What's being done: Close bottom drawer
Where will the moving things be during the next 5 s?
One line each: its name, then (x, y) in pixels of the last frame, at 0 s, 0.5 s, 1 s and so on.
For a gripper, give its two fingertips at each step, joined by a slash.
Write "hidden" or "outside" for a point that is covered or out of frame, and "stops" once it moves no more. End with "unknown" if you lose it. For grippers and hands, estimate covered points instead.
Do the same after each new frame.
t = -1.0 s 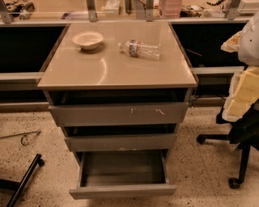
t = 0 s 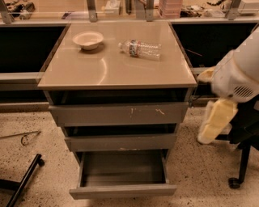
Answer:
robot gripper with yellow fingers: (198, 78)/(203, 141) (176, 114)/(180, 169) (169, 130)/(174, 184) (161, 140)/(164, 190) (152, 151)/(155, 196) (147, 158)/(149, 201) (146, 161)/(148, 203) (141, 171)/(143, 205) (136, 186)/(139, 205) (134, 189)/(138, 205) (134, 191)/(138, 205)

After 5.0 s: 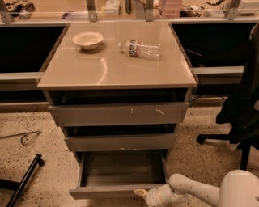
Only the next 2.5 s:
gray drawer: (123, 173) (123, 170) (123, 163) (122, 158) (122, 154) (122, 150)
robot gripper with yellow fingers: (134, 191)/(138, 205) (133, 191)/(137, 205) (133, 184)/(136, 205) (132, 181)/(135, 205) (129, 173)/(130, 201) (127, 167)/(127, 196)

